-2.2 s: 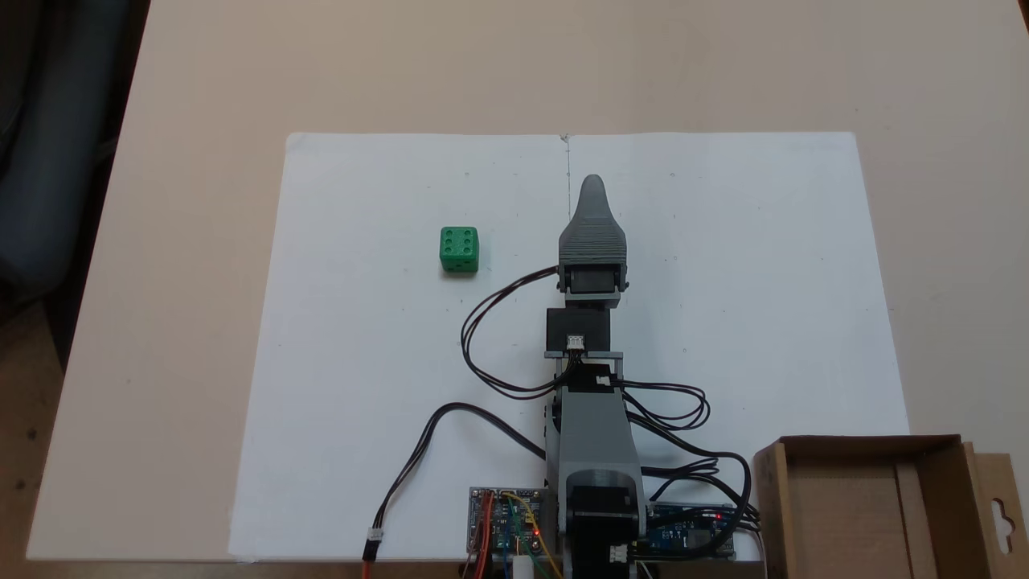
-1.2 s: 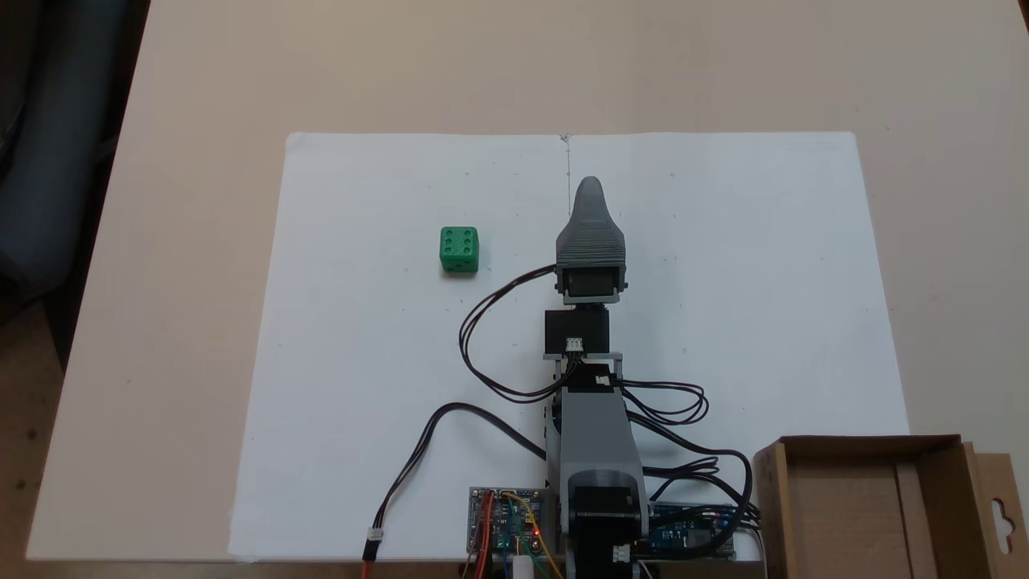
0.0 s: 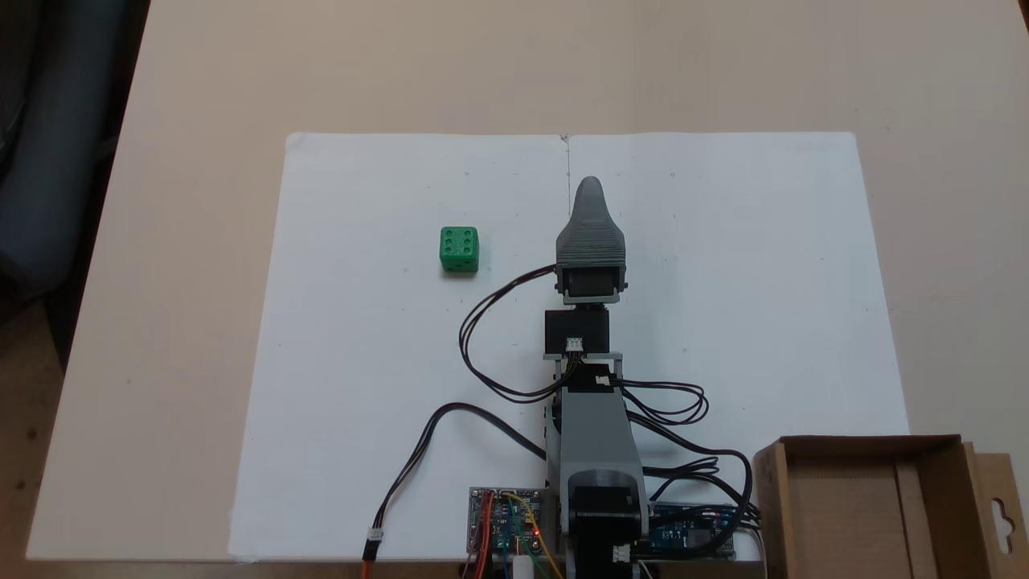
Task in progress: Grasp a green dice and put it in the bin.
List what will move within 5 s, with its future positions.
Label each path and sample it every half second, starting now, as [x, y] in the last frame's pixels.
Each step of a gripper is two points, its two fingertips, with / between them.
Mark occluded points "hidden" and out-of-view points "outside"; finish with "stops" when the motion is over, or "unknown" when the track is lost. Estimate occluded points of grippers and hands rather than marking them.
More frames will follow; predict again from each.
gripper: [593, 201]/[590, 195] [592, 198]/[589, 195] [591, 194]/[588, 195] [591, 193]/[588, 195] [590, 191]/[587, 195] [587, 189]/[584, 196] [587, 189]/[584, 196] [586, 188]/[583, 197] [586, 188]/[583, 197] [586, 188]/[583, 197] [570, 79]/[564, 118]

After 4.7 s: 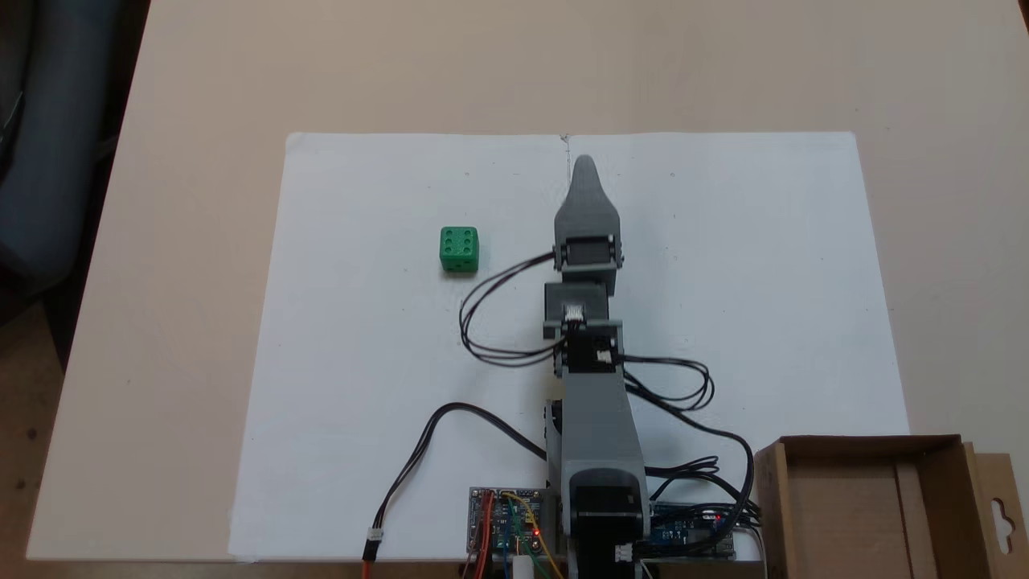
gripper: [584, 151]/[582, 173] [549, 58]/[537, 109] [516, 85]/[508, 150] [495, 151]/[488, 213] [458, 156]/[452, 214] [459, 156]/[452, 214] [456, 161]/[448, 216] [443, 174]/[435, 227] [441, 181]/[434, 232] [445, 195]/[438, 244] [445, 197]/[438, 245]

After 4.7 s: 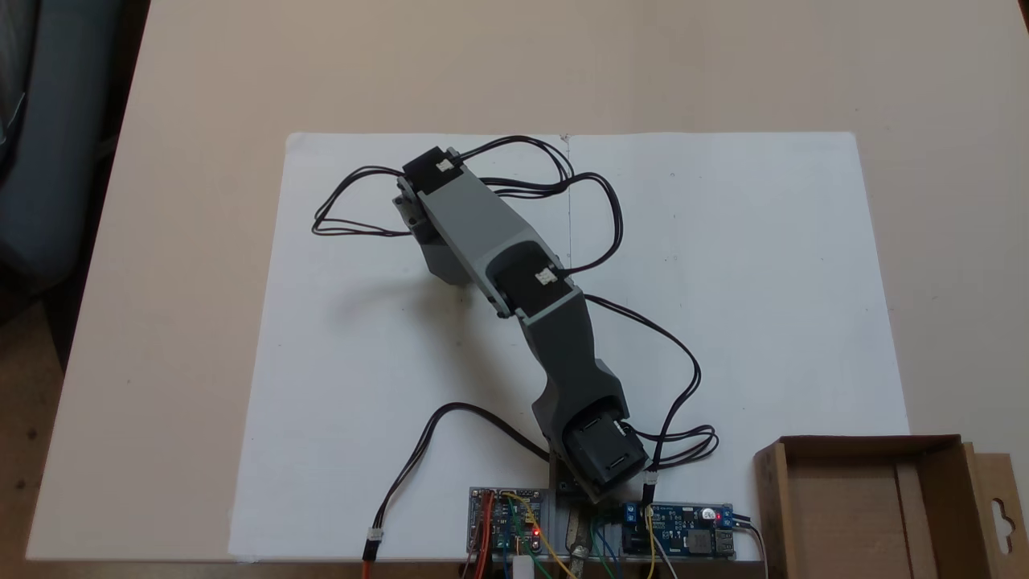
gripper: [445, 196]/[438, 244] [445, 198]/[438, 246] [449, 196]/[442, 244] [443, 219]/[439, 245] [471, 178]/[464, 204] [558, 100]/[547, 130] [759, 74]/[737, 106] [991, 282]/[949, 295] [1008, 460]/[964, 461] [1006, 486]/[936, 484] [1021, 311]/[940, 326]

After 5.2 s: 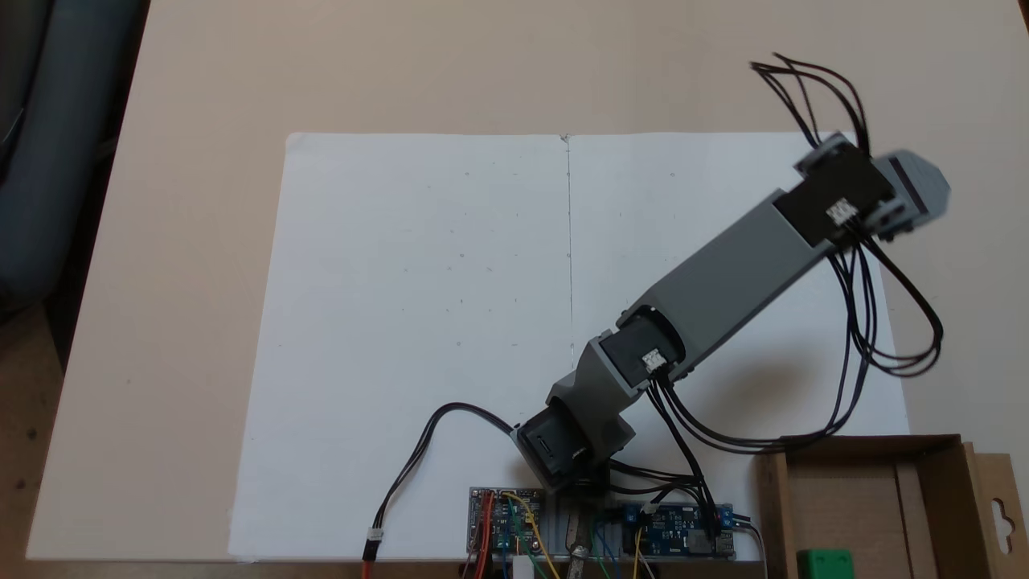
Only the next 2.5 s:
gripper: [977, 161]/[904, 197] outside/[698, 45] [620, 12]/[617, 83] [597, 134]/[593, 194] [581, 211]/[579, 259] [589, 186]/[585, 211]

